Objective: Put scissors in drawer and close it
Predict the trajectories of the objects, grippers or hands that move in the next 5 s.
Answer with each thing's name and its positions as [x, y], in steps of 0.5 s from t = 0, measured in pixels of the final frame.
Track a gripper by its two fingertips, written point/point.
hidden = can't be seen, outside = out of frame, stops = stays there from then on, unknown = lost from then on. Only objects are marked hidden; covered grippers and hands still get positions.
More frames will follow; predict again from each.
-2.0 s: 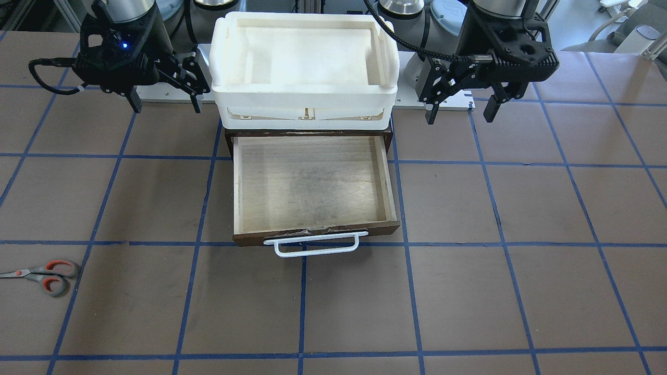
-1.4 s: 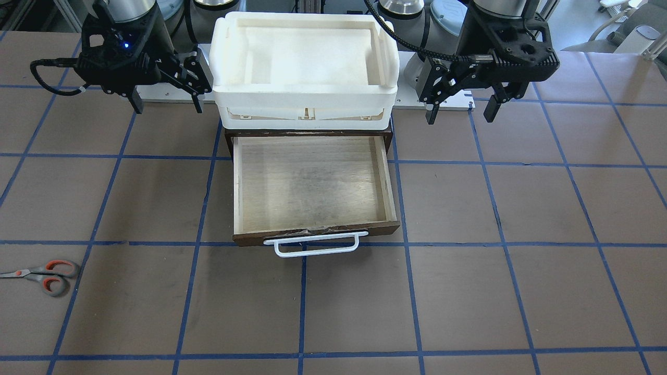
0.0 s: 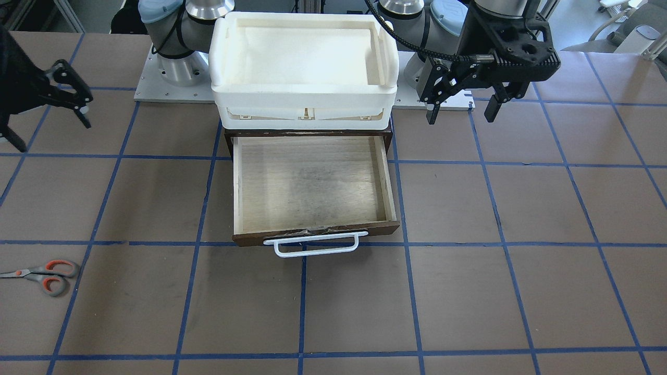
orange and grey scissors: [38, 276] [38, 276] [38, 276] [38, 276] [38, 276] [38, 276] [38, 276] [37, 276] [32, 276] [53, 265] [80, 252]
left gripper: [24, 151]/[89, 127] [9, 194]/[42, 168] [0, 221]/[11, 195] outside [9, 297]/[26, 253] [16, 297]/[31, 257] [23, 293]/[35, 261] [28, 289]/[37, 264] [23, 282]/[28, 268] [39, 272]/[43, 261] [61, 260]/[65, 251]

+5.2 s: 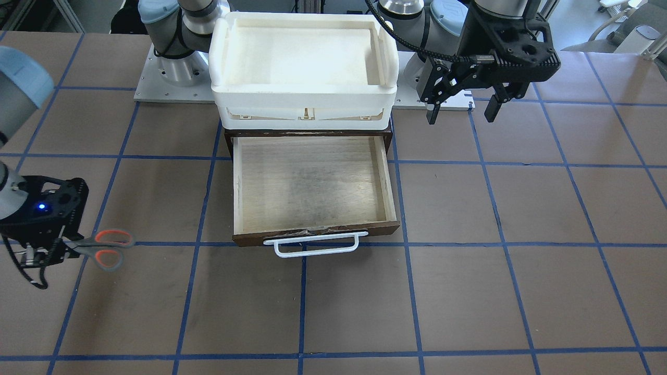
orange and grey scissors: [91, 247] [162, 225] [234, 204] [283, 195] [312, 197] [323, 199] stops
left gripper: [69, 255]/[73, 247] [142, 233]/[145, 224] [215, 210]/[216, 201] [268, 200]/[268, 191] [304, 201]/[304, 192] [284, 200]/[297, 191] [229, 199]/[265, 189] [174, 197]/[232, 187] [151, 187]/[212, 180] [132, 177]/[194, 172] [117, 168]/[178, 166]
right gripper: [431, 125]/[490, 122] [431, 125]/[490, 122] [431, 125]/[490, 122] [431, 125]/[490, 122] [431, 125]/[490, 122] [431, 125]/[490, 122] [431, 125]/[490, 122] [431, 125]/[490, 122] [423, 136]/[480, 133] [414, 148]/[468, 145] [400, 166]/[451, 163]

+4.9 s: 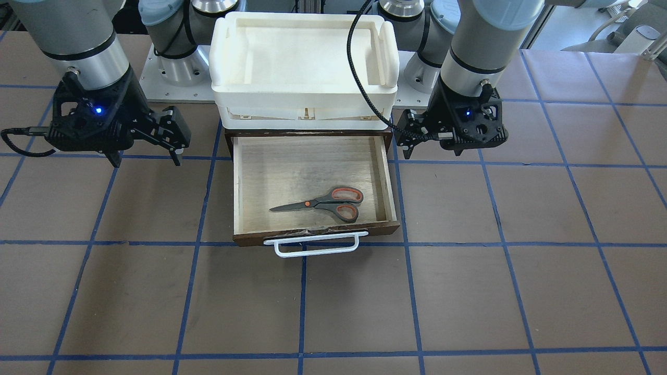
orange and grey scissors: [324, 204] [324, 204] [324, 204] [324, 204] [324, 204] [324, 204] [324, 202] [323, 199] [322, 196] [322, 187] [321, 174]
wooden drawer with white handle: [314, 191] [314, 191] [314, 191] [314, 191] [314, 191] [314, 191] [313, 188] [313, 186] [313, 182] [312, 175] [311, 165]
right gripper: [406, 158]/[459, 155] [364, 206]/[413, 205] [322, 247]/[368, 247] [302, 267]/[347, 266] [299, 272]/[345, 269] [296, 276]/[343, 272] [293, 273]/[340, 269] [289, 268]/[336, 264] [285, 262]/[333, 257] [282, 249]/[332, 244] [282, 230]/[332, 224]

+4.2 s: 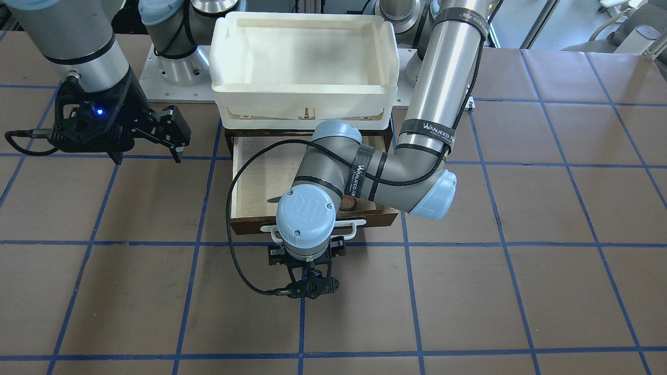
orange and grey scissors: [322, 194] [322, 181] [321, 168] hidden hidden hidden hidden hidden hidden hidden hidden
wooden drawer with white handle: [313, 180] [312, 170] [311, 160] [310, 151] [309, 143] stops
left gripper: [118, 165]/[179, 162] [118, 165]/[179, 163] [118, 165]/[178, 163] [118, 165]/[179, 164] [119, 165]/[179, 164] [119, 166]/[180, 164] [121, 167]/[181, 164] [119, 161]/[180, 160] [117, 154]/[178, 153] [115, 149]/[177, 148] [116, 150]/[178, 147]
right gripper: [282, 258]/[331, 254] [282, 240]/[332, 235] [282, 221]/[332, 215] [283, 202]/[335, 196] [286, 182]/[341, 176] [288, 175]/[345, 168] [291, 175]/[348, 168] [297, 161]/[354, 156] [303, 141]/[361, 141] [318, 125]/[376, 128] [355, 120]/[413, 122]

